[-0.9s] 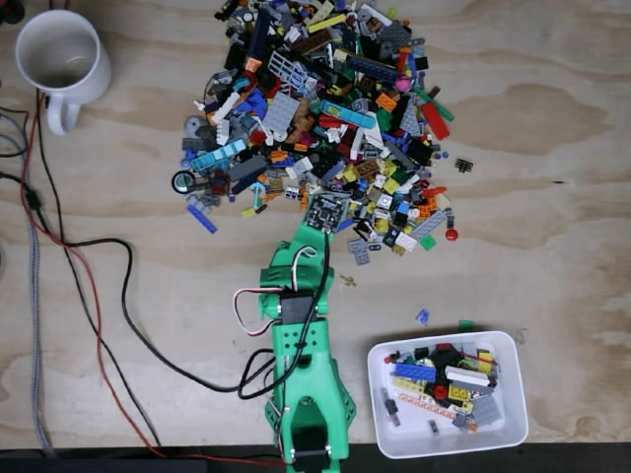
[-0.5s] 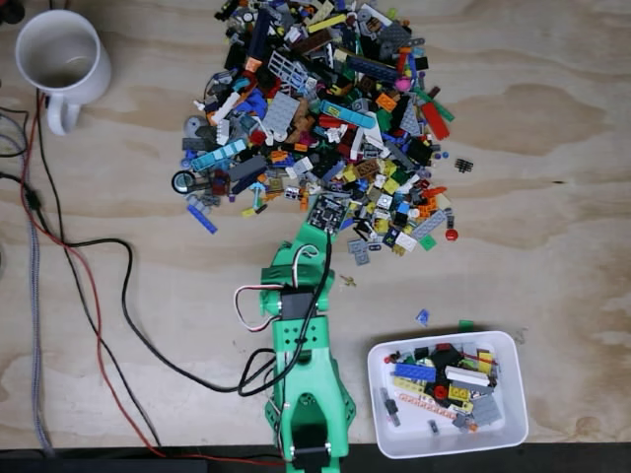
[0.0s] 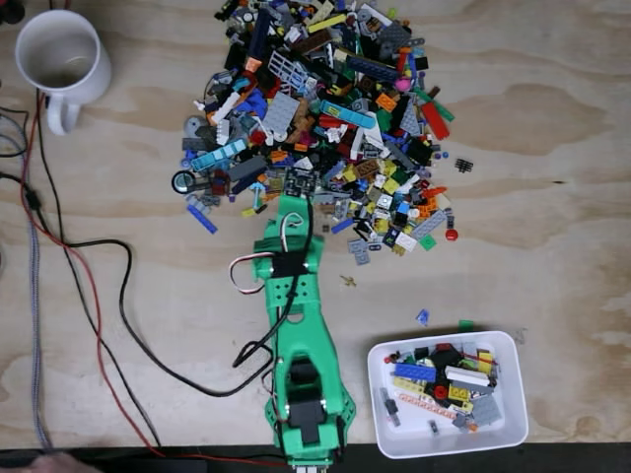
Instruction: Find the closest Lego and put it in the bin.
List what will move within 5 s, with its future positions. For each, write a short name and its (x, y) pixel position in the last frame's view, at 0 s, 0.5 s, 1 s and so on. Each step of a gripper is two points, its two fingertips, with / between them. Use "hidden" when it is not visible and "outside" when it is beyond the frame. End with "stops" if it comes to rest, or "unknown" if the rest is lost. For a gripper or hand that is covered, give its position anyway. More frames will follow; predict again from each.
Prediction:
long blue Lego plate: (202, 219) hidden hidden hidden hidden hidden hidden hidden hidden hidden (401, 415)
black Lego wheel: (183, 181) (183, 181) (183, 181) hidden hidden (174, 167) stops
gripper: (293, 237)/(289, 246) (221, 250)/(223, 260) (214, 243)/(218, 254) (214, 226)/(217, 237) (205, 223)/(209, 234) (207, 230)/(208, 234) (217, 232)/(217, 236) (314, 217)/(312, 220) (404, 347)/(400, 348) (430, 375)/(411, 375) (338, 232)/(336, 236)

